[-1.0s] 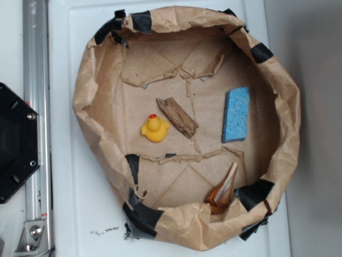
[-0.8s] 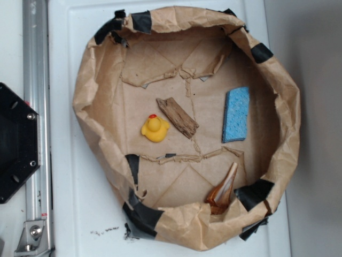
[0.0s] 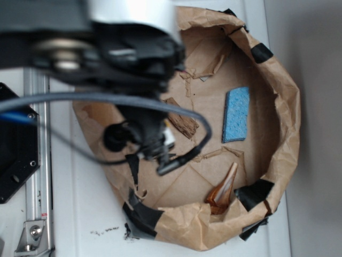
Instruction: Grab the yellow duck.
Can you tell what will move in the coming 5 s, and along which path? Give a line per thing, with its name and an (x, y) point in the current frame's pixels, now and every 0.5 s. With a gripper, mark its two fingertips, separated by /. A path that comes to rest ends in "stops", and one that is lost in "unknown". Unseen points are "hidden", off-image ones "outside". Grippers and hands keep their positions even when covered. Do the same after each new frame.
black robot gripper: (168, 139)/(146, 81) (172, 137)/(152, 86) (173, 137)/(153, 87) (165, 134)/(146, 85) (162, 129)/(144, 85) (162, 128)/(145, 87) (164, 128)/(147, 89) (169, 130)/(153, 92) (174, 134)/(157, 97) (174, 144)/(158, 107) (155, 171)/(140, 134)

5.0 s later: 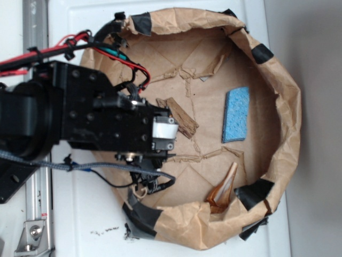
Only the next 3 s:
black robot gripper: (155, 171)/(140, 134) (157, 170)/(142, 133) (165, 155)/(149, 118) (160, 136)/(152, 114) (159, 132)/(152, 114) (167, 138)/(159, 118) (171, 142)/(163, 120)

